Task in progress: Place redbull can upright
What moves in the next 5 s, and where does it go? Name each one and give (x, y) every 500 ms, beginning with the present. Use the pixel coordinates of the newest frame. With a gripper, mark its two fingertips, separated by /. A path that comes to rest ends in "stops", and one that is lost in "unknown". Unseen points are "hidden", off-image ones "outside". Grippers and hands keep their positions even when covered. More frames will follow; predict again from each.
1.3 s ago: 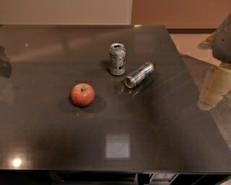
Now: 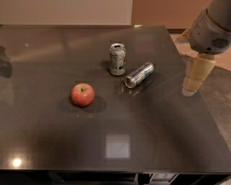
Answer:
silver and blue Red Bull can: (139, 75) (139, 75) (139, 75) (139, 75) (139, 75) (139, 74) (138, 74) (143, 69) (151, 64) (156, 65) (157, 64)
robot gripper with tan fingers: (188, 94)/(177, 41) (171, 86)/(156, 43) (159, 82)/(140, 46) (154, 83)/(134, 51) (154, 85)/(131, 55) (151, 81)/(135, 60) (147, 77)/(139, 65) (153, 71)/(143, 59) (161, 66)/(148, 54) (168, 64)/(152, 53) (167, 61)/(151, 51)

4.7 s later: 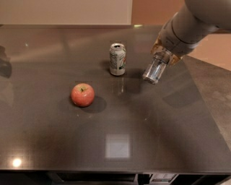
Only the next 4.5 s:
silver and blue Red Bull can: (158, 66) (156, 63) (156, 62) (157, 63) (158, 64) (157, 70) (156, 75) (155, 76) (154, 76) (152, 77)
robot gripper with tan fingers: (170, 64)/(153, 52) (166, 60)/(150, 50) (163, 56)/(150, 50) (160, 53)/(150, 53) (159, 52)/(149, 56) (159, 61)/(148, 64) (159, 66)/(147, 70) (162, 67)/(146, 73) (162, 67)/(145, 74) (160, 68)/(142, 76)

